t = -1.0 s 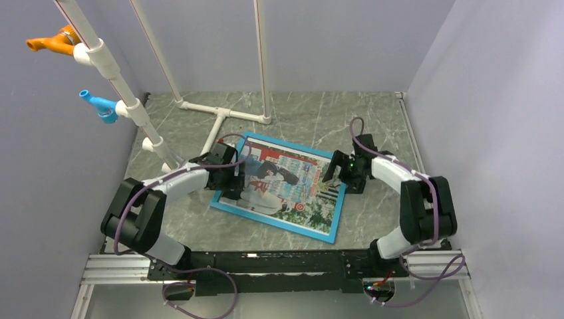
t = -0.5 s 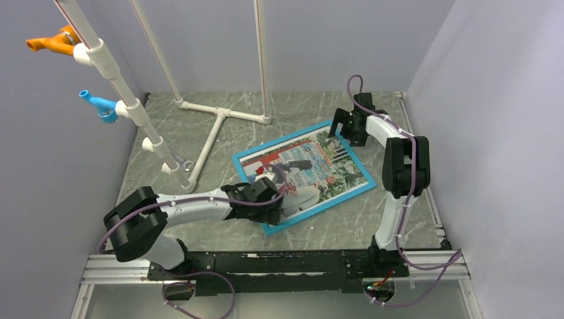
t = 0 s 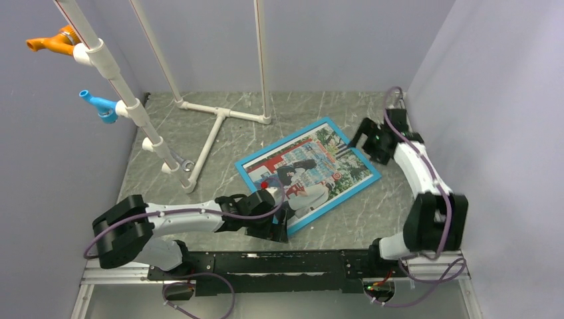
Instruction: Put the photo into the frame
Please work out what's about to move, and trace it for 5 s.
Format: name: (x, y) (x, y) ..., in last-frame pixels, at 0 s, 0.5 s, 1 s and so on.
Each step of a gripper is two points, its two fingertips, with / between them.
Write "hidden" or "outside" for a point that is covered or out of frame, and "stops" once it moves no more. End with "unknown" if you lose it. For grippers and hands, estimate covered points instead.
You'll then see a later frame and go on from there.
robot's left gripper: (265, 236)/(287, 240) (271, 199)/(294, 204) (264, 199)/(288, 203) (263, 202)/(288, 206) (241, 201)/(264, 199) (252, 201)/(271, 199) (265, 213)/(285, 214) (272, 222)/(292, 223) (255, 212)/(276, 210) (245, 198)/(264, 198) (205, 184)/(228, 182)
robot's right gripper: (348, 146)/(368, 158) (325, 201)/(346, 213) (327, 203)/(335, 208) (342, 193)/(344, 194) (345, 175)/(365, 181) (335, 183)/(354, 192) (338, 176)/(358, 185) (339, 172)/(359, 179) (334, 180)/(353, 189) (338, 167)/(359, 177) (344, 162)/(365, 171)

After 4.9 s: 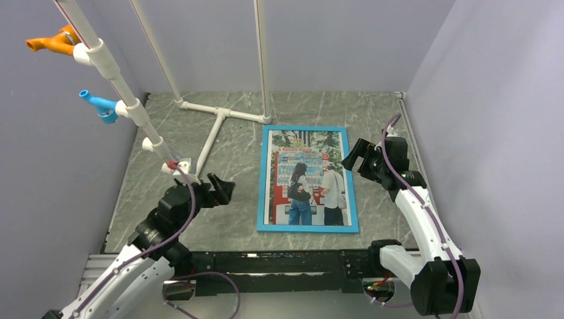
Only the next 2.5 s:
white pipe stand: (163, 99) (163, 99) (156, 96) (152, 94) (149, 93) (147, 92)
silver wrench: (175, 155) (175, 155) (170, 153) (167, 151) (164, 150) (162, 148)
robot's left gripper: (212, 184)/(234, 183) (192, 178)/(219, 179) (186, 162)/(212, 165) (182, 159)/(207, 161) (175, 156)/(200, 156) (172, 157)/(197, 155)
robot's right gripper: (344, 162)/(365, 171) (353, 165)/(376, 172) (362, 164)/(386, 172) (364, 167)/(389, 173) (363, 157)/(387, 162) (366, 152)/(390, 159)

